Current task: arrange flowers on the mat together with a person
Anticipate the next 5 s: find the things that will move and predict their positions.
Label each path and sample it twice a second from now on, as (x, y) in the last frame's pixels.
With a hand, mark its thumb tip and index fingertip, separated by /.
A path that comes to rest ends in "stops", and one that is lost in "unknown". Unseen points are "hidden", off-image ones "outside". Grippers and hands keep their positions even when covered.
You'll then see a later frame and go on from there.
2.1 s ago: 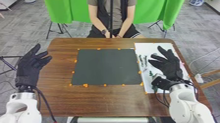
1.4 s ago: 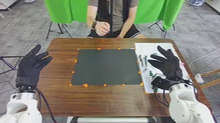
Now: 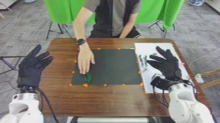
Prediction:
branched sprig with buds: hidden hidden hidden (180, 83) (180, 83) (179, 83) (179, 83) (175, 78) (141, 66) (107, 58) (104, 67)
left robot hand: (53, 58)/(40, 45) (53, 57)/(40, 45) (53, 57)/(41, 44) (52, 56)/(40, 43) (51, 55)/(38, 41) (51, 54)/(38, 40) (51, 53)/(38, 40) (51, 52)/(38, 39) (54, 51)/(42, 38) (58, 50)/(47, 36) (59, 50)/(48, 35)
right robot hand: (147, 61)/(157, 47) (154, 63)/(163, 48) (160, 64)/(169, 49) (177, 69)/(179, 56) (187, 77)/(185, 69) (186, 82)/(185, 78) (182, 86)/(183, 83) (179, 82)/(179, 78) (144, 69)/(145, 64) (109, 57)/(112, 53) (103, 66)/(105, 62)
human hand on the left: (93, 63)/(88, 72) (94, 52)/(90, 59) (95, 42)/(91, 45) (98, 38)/(95, 40) stops

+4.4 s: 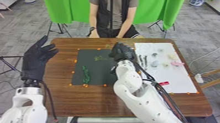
branched sprig with buds: (108, 56) (105, 65) (101, 74) stops
dark green forked sprig: (143, 63) (143, 63) (143, 63) hidden hidden hidden (143, 63) (140, 63) (127, 65) (121, 74) (121, 74)
left robot hand: (58, 51)/(46, 36) (59, 50)/(48, 35) (60, 49)/(49, 33) (56, 52)/(43, 37) (52, 54)/(38, 41) (54, 55)/(40, 41) (55, 55)/(42, 42) (56, 56)/(42, 43) stops
right robot hand: (110, 56)/(113, 51) (104, 64)/(107, 60) (98, 73)/(100, 69) (107, 64)/(106, 56) (117, 57)/(115, 46) (132, 57)/(136, 46) (147, 58)/(157, 45) (145, 59)/(155, 46) (144, 60)/(153, 46) (145, 61)/(153, 47) (151, 65)/(156, 50)
human hand on the left: (99, 38)/(96, 40) (99, 38)/(96, 40) (99, 38)/(96, 40) (99, 38)/(96, 40) (99, 37)/(96, 40) (100, 33)/(98, 37) (101, 29)/(100, 33) (139, 54)/(138, 58) (128, 59)/(127, 64) (120, 67)/(118, 72) (112, 50)/(108, 54)

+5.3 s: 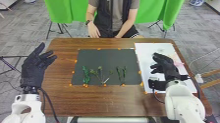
pale blue flower: (155, 64) (155, 64) (155, 64) hidden hidden (91, 57) (79, 69) hidden hidden hidden (82, 78)
left robot hand: (56, 56)/(44, 43) (56, 56)/(43, 43) (57, 56)/(43, 42) (57, 55)/(44, 41) (57, 52)/(43, 38) (63, 42)/(51, 25) (72, 32)/(59, 16) (75, 31)/(62, 13) (71, 33)/(57, 15) (66, 36)/(51, 17) (60, 41)/(46, 24)
right robot hand: (151, 67)/(154, 54) (150, 65)/(156, 56) (149, 64)/(155, 59) (148, 65)/(152, 61) (130, 62)/(133, 57) (89, 60)/(91, 54) (77, 70)/(77, 65) (78, 72)/(77, 65) (75, 70)/(74, 63) (70, 68)/(71, 60) (81, 64)/(84, 55)

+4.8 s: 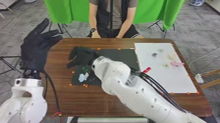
cream flower: (166, 65) hidden hidden hidden hidden (142, 52) (91, 58) (86, 63) stops
left robot hand: (62, 37)/(47, 19) (58, 47)/(45, 31) (54, 56)/(42, 43) (52, 59)/(40, 47) (54, 60)/(43, 47) (56, 60)/(44, 47) (57, 59)/(45, 47) stops
right robot hand: (68, 66)/(69, 58) (102, 60)/(107, 49) (136, 55)/(145, 40) (142, 66)/(150, 52) (145, 64)/(153, 51) (144, 64)/(152, 50) (144, 64)/(151, 50) (145, 64)/(152, 51) (147, 65)/(154, 51) (167, 68)/(173, 52) (176, 70)/(175, 57)
human hand on the left: (101, 38)/(98, 40) (101, 38)/(98, 40) (101, 38)/(98, 40) (101, 24)/(101, 27) (160, 51)/(164, 61) (144, 44)/(147, 54) (91, 49)/(91, 57) (91, 46)/(89, 52) (96, 37)/(93, 39) (98, 37)/(95, 40) (98, 37)/(95, 40)
human hand on the right: outside outside outside outside outside outside outside outside (112, 38)/(114, 41) (121, 2)/(123, 0) outside

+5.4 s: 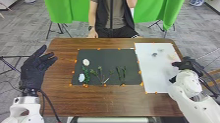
pink flower: (177, 64) (177, 64) (178, 64) (157, 55) (118, 48) (95, 58) (93, 65) (93, 70) (93, 73) (95, 78) (95, 78)
left robot hand: (57, 58)/(46, 45) (57, 58)/(46, 45) (57, 58)/(46, 45) (51, 57)/(38, 44) (45, 57)/(31, 44) (47, 56)/(33, 42) (49, 54)/(35, 41) (51, 54)/(38, 41) (52, 56)/(39, 43) (51, 57)/(38, 44) (52, 61)/(39, 49)
right robot hand: (172, 64)/(181, 60) (172, 69)/(177, 64) (173, 69)/(177, 64) (156, 60)/(158, 55) (120, 53)/(121, 46) (98, 61)/(96, 54) (96, 67)/(93, 60) (95, 72)/(93, 65) (96, 73)/(93, 63) (97, 64)/(95, 54) (102, 53)/(102, 44)
human hand on the right: outside outside outside outside outside (114, 9)/(113, 12) (113, 29)/(113, 32) (112, 37)/(113, 40) stops

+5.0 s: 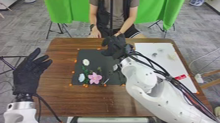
small grey-blue flower: (155, 55) (155, 55) hidden (151, 56) (130, 62) (110, 68) (106, 70) stops
left robot hand: (52, 61)/(39, 49) (53, 64)/(41, 51) (54, 66)/(43, 54) (57, 65)/(46, 53) (59, 65)/(47, 52) (60, 64)/(49, 52) (62, 64)/(51, 51) (62, 64)/(52, 51) (63, 64)/(52, 51) (63, 63)/(53, 50) (64, 60)/(53, 47)
right robot hand: (102, 53)/(102, 44) (110, 54)/(110, 43) (134, 61)/(136, 47) (138, 66)/(145, 52) (138, 64)/(145, 50) (139, 63)/(146, 49) (137, 63)/(144, 49) (148, 61)/(155, 50) (167, 55)/(174, 51) (168, 57)/(176, 50) (170, 57)/(175, 50)
human hand on the left: (101, 37)/(98, 39) (102, 38)/(99, 40) (101, 35)/(98, 39) (99, 30)/(97, 35) (104, 45)/(102, 49) (110, 61)/(108, 64) (103, 35)/(101, 39) (97, 27)/(95, 31) (95, 37)/(92, 40) stops

